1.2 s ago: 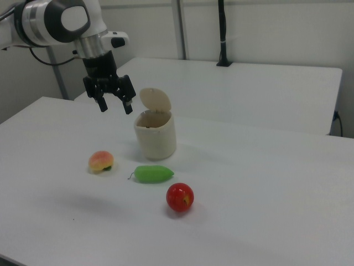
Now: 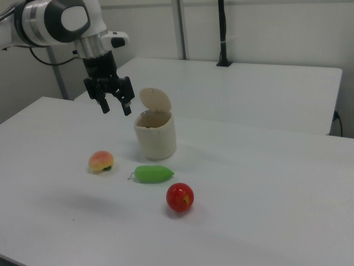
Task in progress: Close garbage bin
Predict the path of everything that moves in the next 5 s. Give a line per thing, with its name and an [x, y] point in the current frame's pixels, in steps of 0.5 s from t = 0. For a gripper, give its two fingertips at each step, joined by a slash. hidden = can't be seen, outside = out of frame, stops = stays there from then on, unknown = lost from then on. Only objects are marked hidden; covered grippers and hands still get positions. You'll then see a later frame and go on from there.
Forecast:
cream garbage bin lid: [155, 100] [155, 100] [155, 100] [155, 100] [155, 100] [155, 102] [154, 104] [153, 106] [153, 111] [154, 117] [154, 118]
robot gripper: [106, 112]/[128, 114] [114, 115]/[125, 115] [122, 114]/[124, 113] [133, 99]/[135, 98] [144, 84]/[146, 84] [148, 83]/[150, 83] [149, 92]/[151, 91] [149, 100]/[151, 99] [148, 110]/[151, 110] [147, 122]/[150, 121] [147, 125]/[149, 124]

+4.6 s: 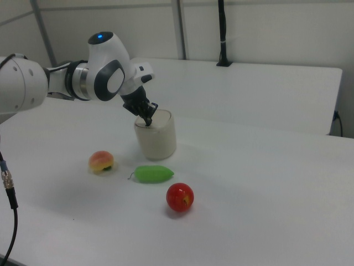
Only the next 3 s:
robot gripper: [147, 125]/[149, 124] [147, 126]/[149, 125] [138, 122]/[141, 121] [128, 118]/[130, 117] [119, 116]/[126, 116] [111, 115]/[126, 117] [107, 115]/[126, 117]

